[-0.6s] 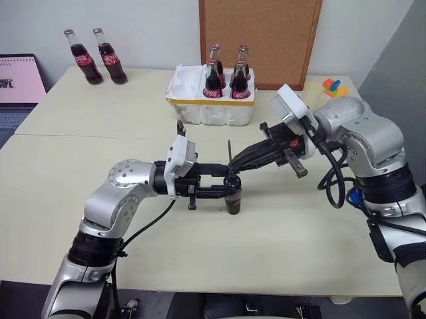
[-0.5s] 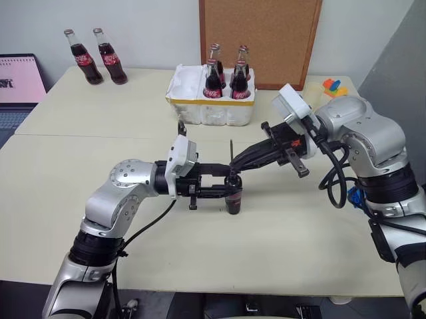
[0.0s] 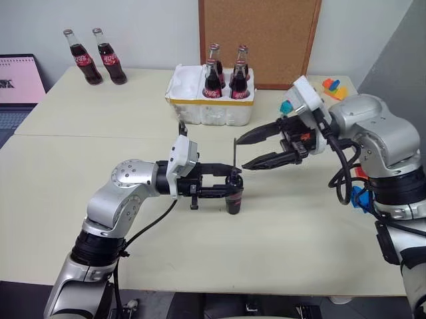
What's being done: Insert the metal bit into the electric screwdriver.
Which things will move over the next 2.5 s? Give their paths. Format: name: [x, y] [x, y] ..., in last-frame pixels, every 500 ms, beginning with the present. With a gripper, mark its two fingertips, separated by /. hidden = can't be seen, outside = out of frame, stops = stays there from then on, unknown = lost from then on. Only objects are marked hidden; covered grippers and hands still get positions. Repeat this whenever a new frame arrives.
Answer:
black electric screwdriver: [234, 191] [237, 187] [246, 176] [257, 175] [254, 171] [254, 171]
thin metal bit: [234, 153] [244, 142] [275, 126] [304, 165] [301, 159] [301, 159]
left gripper: [242, 171]/[242, 189] [246, 163]/[248, 181] [263, 146]/[264, 156] [258, 169]/[259, 177] [246, 152]/[249, 160] [219, 143]/[230, 169]
right gripper: [236, 142]/[242, 167] [268, 134]/[268, 173] [299, 156]/[292, 193] [305, 161]/[296, 196] [316, 169]/[306, 202] [328, 171]/[314, 202]

